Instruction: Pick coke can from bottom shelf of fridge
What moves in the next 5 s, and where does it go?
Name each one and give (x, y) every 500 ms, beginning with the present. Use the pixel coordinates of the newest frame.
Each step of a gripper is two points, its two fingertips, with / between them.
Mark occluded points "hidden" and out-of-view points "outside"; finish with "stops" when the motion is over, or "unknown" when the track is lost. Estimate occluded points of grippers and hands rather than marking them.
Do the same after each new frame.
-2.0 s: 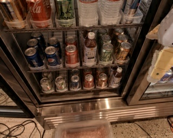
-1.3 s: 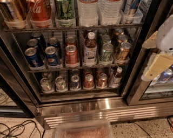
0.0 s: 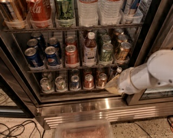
robot gripper with yellow fingers: (105, 87)/(105, 89) (101, 91)/(102, 93) (99, 94)/(100, 95) (97, 96)/(97, 98) (95, 94)/(95, 97) (94, 90)/(93, 92) (93, 91)/(92, 93) (92, 89)/(91, 91) (92, 86)/(91, 89) (95, 80)/(87, 91) (96, 76)/(84, 91)

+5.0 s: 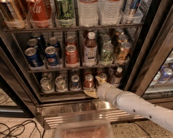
robot gripper with yellow fingers: (96, 76)/(84, 91) (93, 76)/(83, 88) (92, 75)/(82, 87) (92, 74)/(82, 86) (92, 74)/(83, 86) (92, 73)/(83, 86) (92, 73)/(83, 85) (91, 74)/(83, 85) stops

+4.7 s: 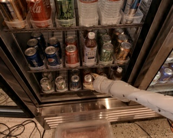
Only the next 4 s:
red coke can: (88, 82) (89, 82) (89, 84) (90, 87) (90, 91) (89, 93) (89, 94) (87, 96) (85, 100)
red coke can: (88, 74) (88, 74) (88, 77) (88, 81) stops
robot gripper with yellow fingers: (91, 73)/(83, 84) (91, 73)/(84, 84) (90, 75)/(84, 87) (90, 77)/(85, 90) (89, 80)/(85, 94) (89, 82)/(85, 97) (89, 83)/(85, 98) (86, 85)/(83, 100) (84, 87)/(81, 105)

